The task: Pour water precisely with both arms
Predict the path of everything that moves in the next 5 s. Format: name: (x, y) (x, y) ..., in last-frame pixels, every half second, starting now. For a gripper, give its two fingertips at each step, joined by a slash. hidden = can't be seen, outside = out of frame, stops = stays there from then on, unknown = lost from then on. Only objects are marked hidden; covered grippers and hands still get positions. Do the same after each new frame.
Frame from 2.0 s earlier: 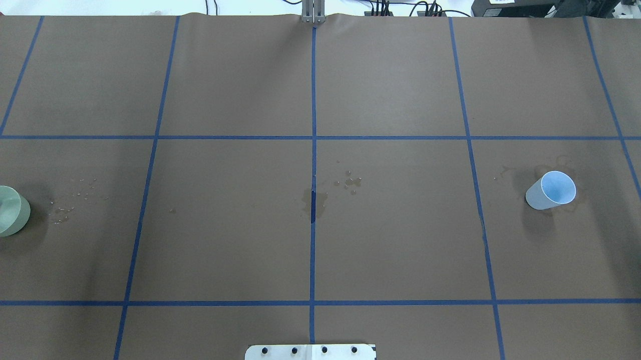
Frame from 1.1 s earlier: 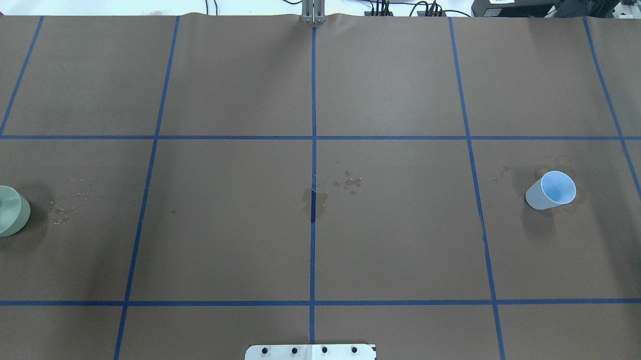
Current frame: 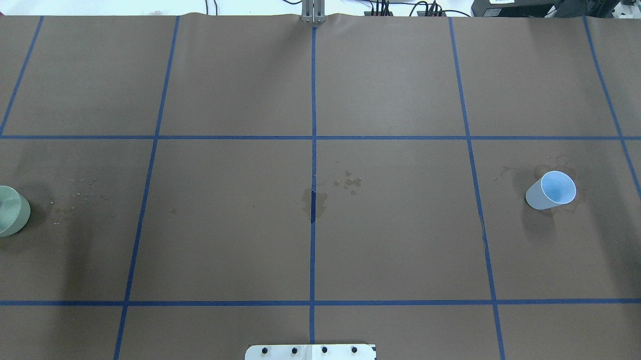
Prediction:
pale green bowl: (6, 211) (6, 211) (6, 211) (6, 211) (9, 215) (2, 203) (29, 140) (146, 96) (263, 108) (304, 125) (313, 135)
robot's left gripper: outside outside outside outside outside outside (8, 151)/(9, 150) (127, 110)/(128, 110) (241, 123)/(242, 122) (283, 139)/(284, 138) (290, 150)/(291, 149)

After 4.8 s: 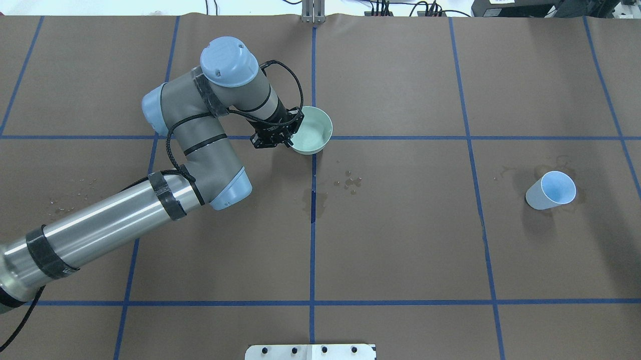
pale green bowl: (309, 130) (317, 142) (319, 147) stops
robot's left gripper: (287, 143)/(288, 143) (297, 156)/(298, 156) (283, 152)/(306, 138) (219, 96)/(252, 73) (159, 95)/(196, 74) (154, 96)/(191, 76) (153, 97)/(190, 77) (155, 99)/(192, 80) (152, 103)/(189, 84) (151, 107)/(188, 88) (152, 110)/(189, 91)
robot's right gripper: outside outside outside outside outside (626, 182)/outside (629, 196)/outside (602, 208)/outside (564, 232)/(610, 242) (561, 222)/(607, 229) (548, 217)/(592, 223)

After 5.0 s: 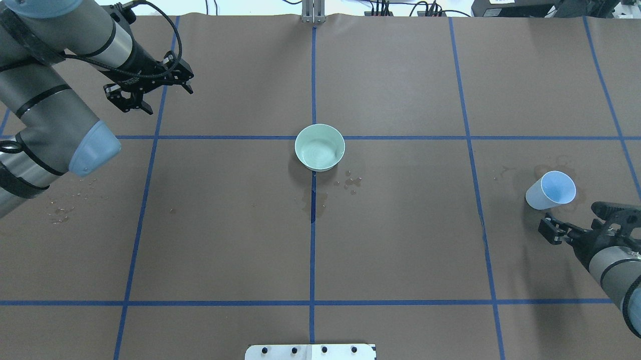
robot's right gripper: (548, 216)/(591, 222) (542, 216)/(584, 221) (536, 218)/(579, 223) (534, 215)/(576, 219) (530, 208)/(572, 213) (530, 207)/(571, 211) (527, 208)/(568, 212) (531, 205)/(572, 209) (531, 200)/(573, 204) (527, 198)/(568, 202) (526, 196)/(567, 200)

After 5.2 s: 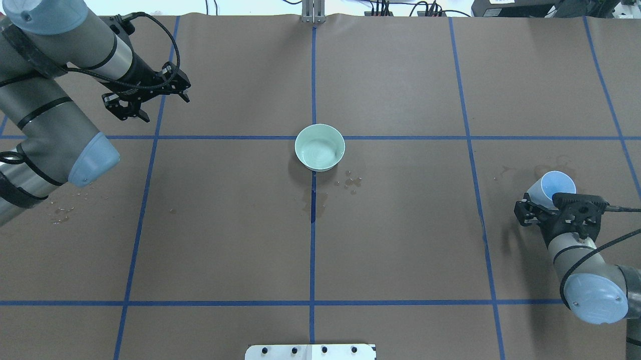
light blue cup: (551, 190) (551, 190) (548, 187) (548, 183) (549, 178) (546, 172) (506, 156) (437, 148) (366, 156) (351, 158) (345, 160)
robot's left gripper: (148, 117)/(185, 100) (148, 117)/(185, 100) (149, 117)/(185, 99) (150, 116)/(186, 99) (150, 116)/(186, 98) (151, 115)/(188, 97) (151, 115)/(188, 97) (140, 114)/(179, 100) (98, 123)/(140, 118) (94, 125)/(135, 120) (93, 126)/(134, 120)
robot's right gripper: (526, 196)/(567, 199) (525, 192)/(565, 196) (518, 188)/(558, 192) (521, 186)/(559, 189) (527, 180)/(557, 183) (526, 167)/(556, 170) (485, 160)/(514, 158) (409, 155)/(436, 143) (354, 171)/(379, 153) (341, 174)/(365, 155) (335, 175)/(357, 158)

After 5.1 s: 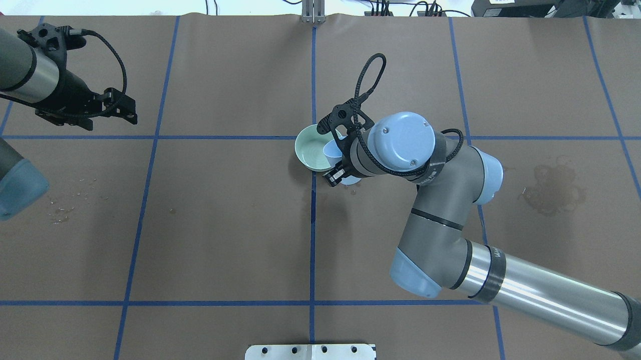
light blue cup: (345, 160) (346, 160) hidden hidden hidden (348, 157) (347, 155) (344, 153) (340, 151) (337, 150) (337, 136)
robot's right gripper: (334, 175)/(356, 157) (336, 173)/(358, 156) (336, 176)/(358, 160) (331, 178)/(353, 159) (333, 178)/(353, 159) (336, 177)/(356, 157) (340, 174)/(360, 154) (344, 173)/(364, 152) (342, 171)/(362, 149) (333, 169)/(353, 148) (326, 160)/(347, 139)

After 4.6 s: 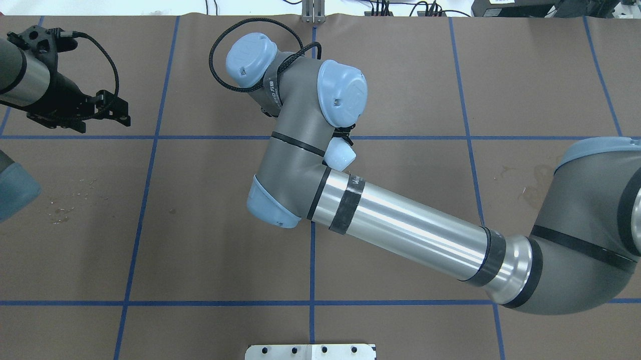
light blue cup: (335, 150) (337, 130) (389, 114) (446, 98) (538, 102) (619, 125) (620, 152) (613, 166) (606, 171) stops
robot's right gripper: (329, 168)/(349, 146) (329, 151)/(352, 130) (359, 124)/(385, 109) (420, 108)/(449, 102) (512, 106)/(545, 106) (594, 128)/(628, 132) (594, 151)/(625, 155) (589, 167)/(618, 170) (581, 170)/(609, 172) (580, 172)/(608, 175) (581, 176)/(610, 178)

